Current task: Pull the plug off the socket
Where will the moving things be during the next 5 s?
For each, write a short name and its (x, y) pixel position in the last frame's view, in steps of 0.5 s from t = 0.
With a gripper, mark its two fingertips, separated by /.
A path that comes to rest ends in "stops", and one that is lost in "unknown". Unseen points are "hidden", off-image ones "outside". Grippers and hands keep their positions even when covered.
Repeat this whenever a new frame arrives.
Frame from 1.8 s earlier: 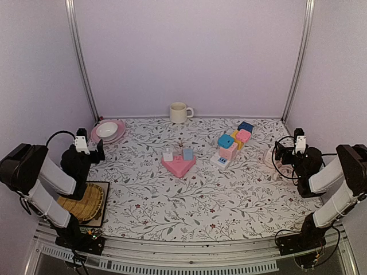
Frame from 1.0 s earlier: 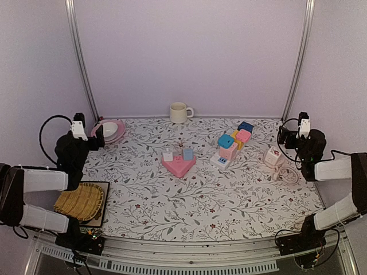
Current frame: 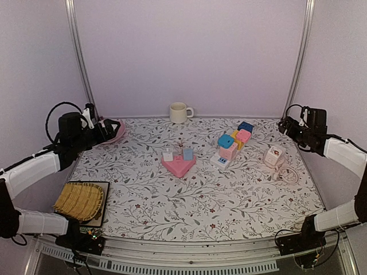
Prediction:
round pink power socket: (272, 159) (270, 160) (262, 165) (242, 181) (221, 197) (219, 198) (210, 194) (194, 195) (187, 204) (191, 207) (194, 211)
white printed cube adapter: (275, 155) (271, 156) (263, 163) (246, 179) (230, 195) hidden hidden hidden hidden hidden (209, 206)
plain white square adapter: hidden hidden hidden hidden (212, 186) (213, 185) (205, 179) (189, 179) (183, 186) (187, 187) (191, 191)
robot's left gripper: (104, 131)/(119, 124) (98, 141)/(111, 131) (114, 141)/(129, 135) (134, 152)/(150, 148) (152, 159)/(168, 157) (167, 167)/(181, 163) (167, 170)/(181, 166) (171, 192)/(183, 187) (174, 208)/(184, 203) (174, 210)/(182, 204) (184, 209)/(192, 205)
robot's right gripper: (279, 123)/(295, 134) (270, 142)/(285, 150) (248, 151)/(265, 157) (217, 180)/(236, 179) (214, 185)/(236, 179) (216, 195)/(236, 187) (212, 196)/(225, 190) (190, 190)/(204, 185) (189, 204)/(203, 200) (191, 204)/(205, 201) (194, 207)/(208, 204)

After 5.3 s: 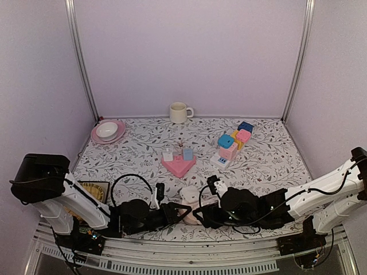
round pink power socket: (192, 213) (194, 212) (201, 207) (203, 207) (195, 210) (189, 209) (189, 208) (189, 208) (190, 208) (193, 210) (195, 211)
white printed cube adapter: (208, 209) (209, 207) (216, 203) (216, 201) (225, 197) (258, 188) (256, 197) (253, 204) hidden hidden hidden
plain white square adapter: (189, 194) (191, 193) (199, 186) (201, 188) (192, 193) (187, 193) (186, 193) (187, 192) (190, 193) (196, 195) (198, 195)
robot's left gripper: (186, 212)/(191, 209) (184, 213)/(188, 210) (193, 202)/(198, 199) (188, 211)/(194, 209) (183, 211)/(189, 209) (180, 210)/(186, 208) (180, 210)/(185, 208) (180, 209)/(186, 208) (182, 208)/(188, 208) (187, 211)/(193, 212) (189, 210)/(195, 211)
robot's right gripper: (193, 213)/(206, 209) (192, 214)/(205, 208) (204, 201)/(217, 196) (202, 208)/(214, 202) (225, 182)/(237, 181) (255, 179)/(265, 184) (255, 176)/(270, 185) (247, 177)/(262, 182) (197, 205)/(217, 196) (186, 203)/(208, 193) (188, 201)/(207, 192)

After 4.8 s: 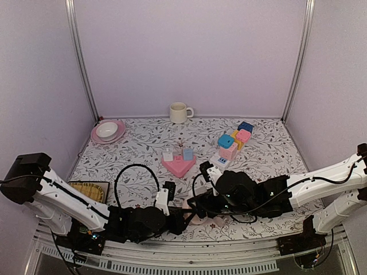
round pink power socket: (195, 211) (195, 211) (198, 212) (202, 212) (204, 212) (203, 213) (197, 212) (191, 211) (190, 211) (186, 212) (183, 213)
plain white square adapter: (198, 195) (198, 195) (199, 195) (202, 195) (204, 196) (205, 197) (214, 189) hidden hidden (256, 189) (256, 189)
robot's left gripper: (189, 210)/(195, 211) (188, 211)/(194, 211) (188, 213)/(194, 212) (193, 211)/(199, 210) (194, 213)/(200, 212) (194, 214)/(200, 213) (186, 214)/(192, 213) (182, 214)/(188, 212) (182, 214)/(188, 212) (174, 215)/(183, 212) (158, 216)/(178, 212)
robot's right gripper: (188, 201)/(206, 192) (190, 199)/(205, 193) (190, 201)/(204, 194) (197, 198)/(209, 192) (197, 202)/(210, 195) (197, 205)/(210, 197) (205, 193)/(217, 188) (243, 179)/(255, 181) (251, 186)/(266, 192) (250, 183)/(267, 189) (250, 179)/(267, 185)

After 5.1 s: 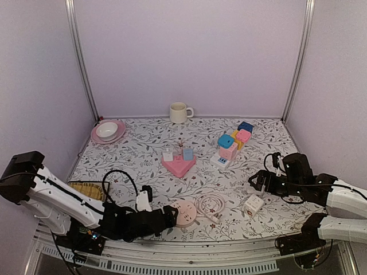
pink triangular power socket: (178, 165) (178, 165) (178, 165) (178, 165) (178, 167) (179, 173) (185, 187) (189, 197) (189, 201) stops
light blue plug: (188, 154) (188, 154) (188, 154) (188, 154) (188, 157) (190, 165) (199, 186) (205, 200) (205, 204) stops
white charger with thin cable: (167, 155) (167, 155) (167, 155) (167, 155) (168, 156) (169, 159) (180, 172) (188, 182) (189, 186) stops
robot's left gripper: (157, 215)/(177, 210) (148, 191)/(163, 181) (162, 181)/(173, 167) (168, 176)/(174, 164) (173, 171)/(174, 165) (171, 175)/(172, 171) (172, 192)/(175, 189) (176, 199)/(180, 198) (179, 203)/(184, 202) (180, 204)/(185, 203) (179, 205)/(187, 203)
robot's right gripper: (249, 179)/(266, 185) (244, 181)/(260, 186) (248, 177)/(260, 183) (249, 181)/(262, 186) (248, 179)/(261, 185) (243, 181)/(256, 186) (224, 192)/(239, 188) (208, 208)/(224, 197) (210, 207)/(222, 199) (203, 208)/(213, 201) (202, 205)/(208, 201)

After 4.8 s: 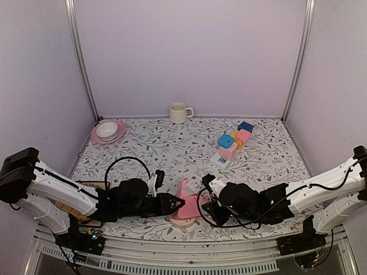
pink triangular power socket: (189, 203) (188, 202) (190, 199) (188, 196) (186, 193) (183, 188) (180, 183) (180, 183) (181, 187) (185, 193) (194, 199)
light blue plug: (207, 206) (206, 205) (207, 202) (210, 192) (215, 187) (230, 183) (245, 180) (246, 179) (244, 180) (244, 180) hidden
white charger with thin cable: (191, 187) (191, 186) (193, 183) (190, 181) (187, 178) (184, 173) (180, 167) (180, 169) (182, 173) (187, 179) (197, 185)
robot's left gripper: (179, 204)/(184, 203) (181, 208)/(187, 206) (182, 202)/(187, 201) (182, 200)/(187, 198) (177, 197)/(183, 196) (169, 187)/(175, 186) (168, 186)/(173, 186) (168, 188)/(174, 187) (170, 192)/(176, 192) (174, 197)/(179, 197) (184, 202)/(190, 203)
robot's right gripper: (203, 206)/(209, 202) (202, 205)/(208, 201) (203, 203)/(209, 198) (207, 198)/(212, 194) (210, 193)/(216, 189) (239, 175)/(244, 175) (249, 174)/(254, 176) (243, 175)/(252, 179) (242, 166)/(257, 171) (224, 178)/(237, 172) (191, 192)/(206, 182)

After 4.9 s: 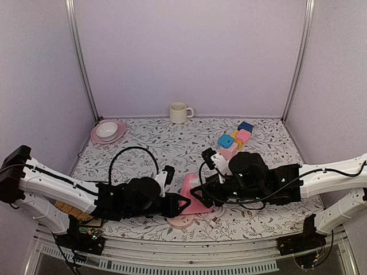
round pink power socket: (180, 215) (180, 215) (180, 215) (180, 215) (180, 215) (180, 215) (179, 215) (177, 214) (174, 213) stops
pink triangular power socket: (194, 198) (197, 202) (200, 203) (202, 203) (203, 204) (205, 204) (205, 203) (199, 197) (180, 173) (166, 162) (160, 162)
white charger with thin cable: (197, 184) (202, 188) hidden hidden hidden (209, 190) (209, 190) (212, 187) (224, 180) (228, 185) (224, 196)
robot's left gripper: (183, 201)/(189, 202) (186, 205)/(192, 206) (187, 206)/(193, 206) (190, 206)/(196, 207) (192, 206)/(198, 207) (194, 206)/(199, 206) (192, 207)/(198, 208) (191, 206)/(196, 206) (171, 182)/(177, 181) (154, 165)/(159, 163) (152, 167)/(156, 164)
robot's right gripper: (191, 191)/(206, 181) (196, 191)/(204, 185) (198, 193)/(204, 189) (201, 192)/(207, 187) (203, 193)/(209, 189) (207, 191)/(212, 187) (203, 195)/(209, 191) (210, 182)/(216, 178) (226, 165)/(232, 164) (224, 191)/(229, 190) (218, 195)/(225, 195)

